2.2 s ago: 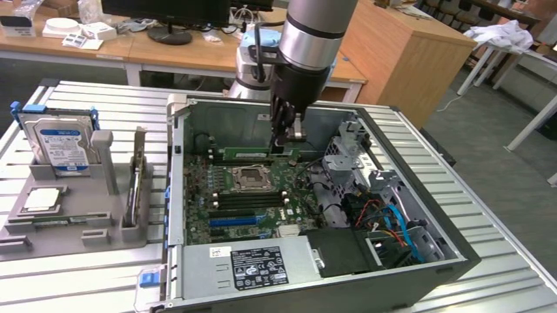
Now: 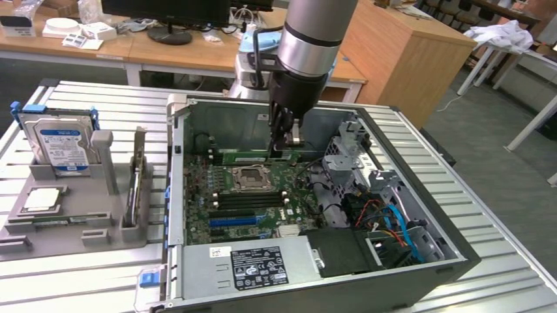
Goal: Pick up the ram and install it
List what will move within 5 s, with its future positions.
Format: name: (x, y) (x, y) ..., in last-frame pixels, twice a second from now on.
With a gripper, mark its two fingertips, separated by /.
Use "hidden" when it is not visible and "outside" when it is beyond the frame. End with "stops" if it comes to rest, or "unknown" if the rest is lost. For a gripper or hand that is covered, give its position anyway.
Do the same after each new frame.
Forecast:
green RAM stick: (260, 158) (260, 162) (260, 166) (259, 171) (258, 175) (258, 180) (257, 181) (257, 182) (257, 183) stops
gripper: (274, 155)/(274, 156) (273, 159)/(273, 159) (272, 163)/(272, 163) (271, 167)/(271, 167) (270, 171)/(270, 171) (269, 175)/(269, 176) (269, 178)/(269, 179) stops

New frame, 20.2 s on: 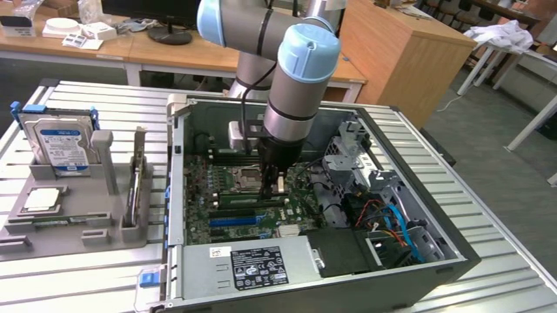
gripper: (264, 197)/(265, 198) (264, 197)/(264, 198) (264, 197)/(265, 198) (264, 194)/(265, 201) (263, 193)/(265, 202) (263, 193)/(265, 202) (264, 193)/(266, 202) (264, 191)/(266, 200) (265, 188)/(267, 196) (266, 184)/(268, 193) (267, 180)/(269, 189)

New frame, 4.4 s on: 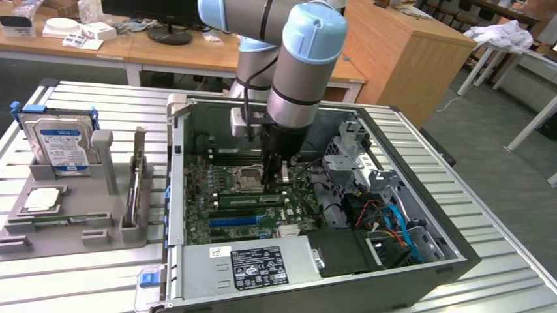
gripper: (266, 185)/(268, 193) (267, 181)/(269, 190) (268, 178)/(270, 187) (268, 176)/(270, 185) (269, 175)/(271, 183) (269, 173)/(271, 182) (270, 171)/(272, 180) stops

